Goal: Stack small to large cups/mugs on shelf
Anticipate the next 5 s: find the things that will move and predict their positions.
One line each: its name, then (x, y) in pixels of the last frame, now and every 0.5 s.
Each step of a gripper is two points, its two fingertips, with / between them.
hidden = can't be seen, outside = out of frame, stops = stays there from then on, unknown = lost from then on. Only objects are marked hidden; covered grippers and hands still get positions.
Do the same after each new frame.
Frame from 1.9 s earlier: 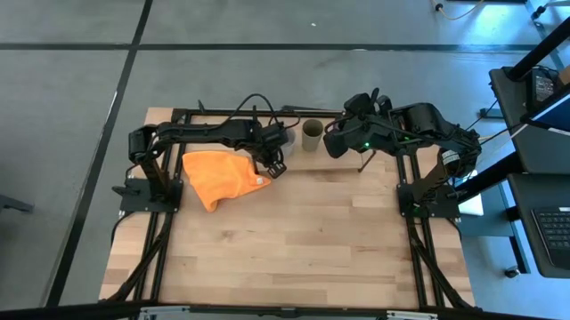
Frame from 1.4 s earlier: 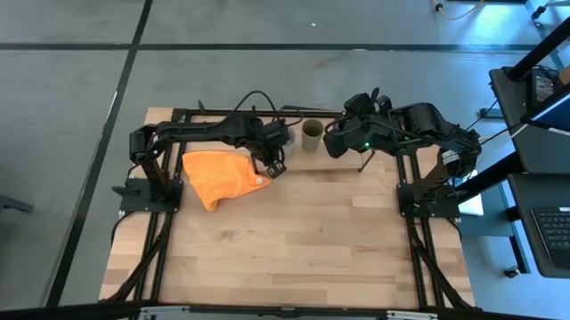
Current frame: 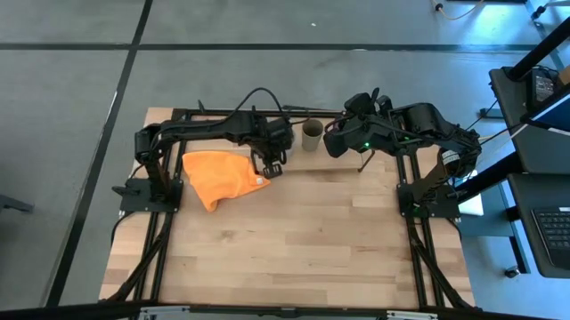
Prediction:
robot's left gripper: (277, 159)/(277, 159) (278, 157)/(278, 157) (278, 157)/(278, 157) (278, 155)/(278, 155) (278, 159)/(278, 159) (273, 156)/(273, 156) (276, 125)/(276, 125) (272, 120)/(272, 120) (271, 120)/(271, 120) (248, 102)/(248, 102) (234, 122)/(234, 122)
robot's right gripper: (336, 118)/(341, 115) (336, 118)/(341, 115) (336, 118)/(341, 115) (336, 118)/(341, 115) (336, 118)/(341, 114) (337, 115)/(342, 111) (337, 116)/(341, 112) (315, 129)/(317, 123) (313, 129)/(315, 124) (341, 115)/(342, 109) (325, 143)/(324, 138)

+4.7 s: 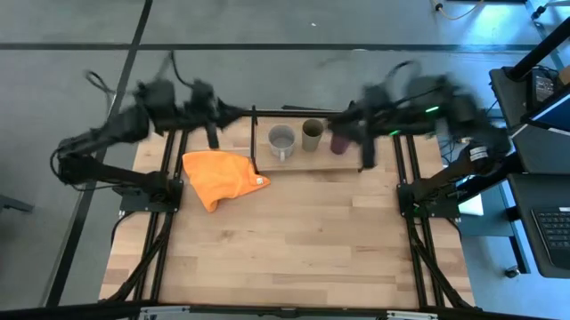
robot's left gripper: (248, 110)/(248, 110) (210, 117)/(210, 117) (203, 130)/(203, 130) (212, 144)/(212, 144) (215, 144)/(215, 144) (215, 149)/(215, 149) (214, 154)/(214, 154) stops
robot's right gripper: (327, 127)/(328, 121) (352, 132)/(351, 127) (371, 155)/(368, 150) (379, 189)/(375, 184) (380, 196)/(376, 191) (377, 205)/(374, 200) (370, 208)/(367, 203) stops

